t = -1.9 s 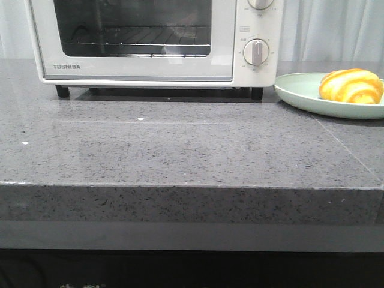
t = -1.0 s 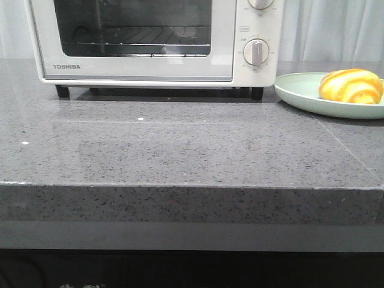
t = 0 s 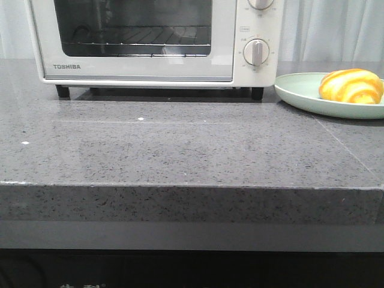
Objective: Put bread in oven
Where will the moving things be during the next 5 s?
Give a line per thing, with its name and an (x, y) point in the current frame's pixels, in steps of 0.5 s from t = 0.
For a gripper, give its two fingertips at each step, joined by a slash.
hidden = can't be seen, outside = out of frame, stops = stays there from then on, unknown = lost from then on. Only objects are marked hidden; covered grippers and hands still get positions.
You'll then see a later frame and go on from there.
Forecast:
oven door with glass window: (134, 37) (134, 37) (134, 37) (134, 37) (134, 37) (134, 37) (132, 38) (125, 87) (123, 102) stops
wire oven rack: (144, 37) (144, 37) (144, 37) (144, 37) (144, 37) (144, 37) (143, 35) (141, 43) (140, 46) stops
robot's right gripper: outside outside outside outside outside outside outside outside outside (379, 56)/outside (342, 79)/(382, 85)

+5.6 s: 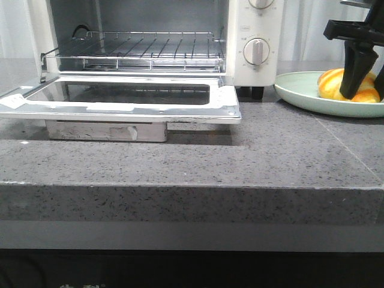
yellow croissant bread: (349, 86) (345, 56) (342, 27) (277, 22) (198, 23) (165, 30) (168, 36) stops
robot's right gripper: (339, 93)/(365, 97) (348, 68)/(374, 71) (362, 30)/outside (225, 13)/(256, 20) (170, 19)/(199, 21) (155, 32)/(180, 31) (140, 30)/(181, 31) outside outside outside outside

